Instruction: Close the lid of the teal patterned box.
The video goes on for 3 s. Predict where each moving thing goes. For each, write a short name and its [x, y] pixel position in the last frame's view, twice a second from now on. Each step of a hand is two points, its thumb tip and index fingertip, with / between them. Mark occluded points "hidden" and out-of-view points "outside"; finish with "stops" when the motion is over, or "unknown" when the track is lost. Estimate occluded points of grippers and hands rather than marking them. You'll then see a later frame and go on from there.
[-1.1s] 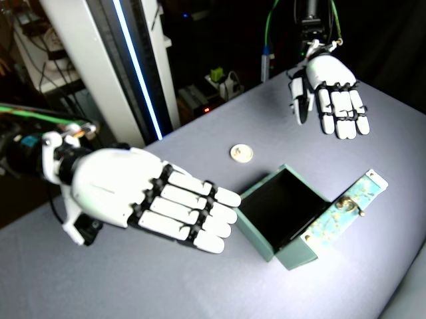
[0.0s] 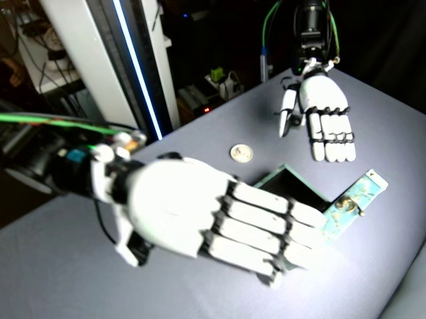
teal patterned box lid: [333, 219] [333, 219] [327, 210] [315, 199] [304, 201] [298, 201] [294, 201]
left robot hand: [249, 190]/[324, 221] [286, 203]/[364, 253] [290, 197]/[356, 243] [275, 181]/[328, 216] [256, 165]/[306, 189] [243, 161]/[290, 195] [235, 159]/[281, 199]
right robot hand: [282, 136]/[319, 159] [275, 145]/[310, 173] [273, 147]/[308, 177] [273, 147]/[308, 175] [273, 144]/[307, 167] [273, 132]/[295, 152] [273, 124]/[288, 142]

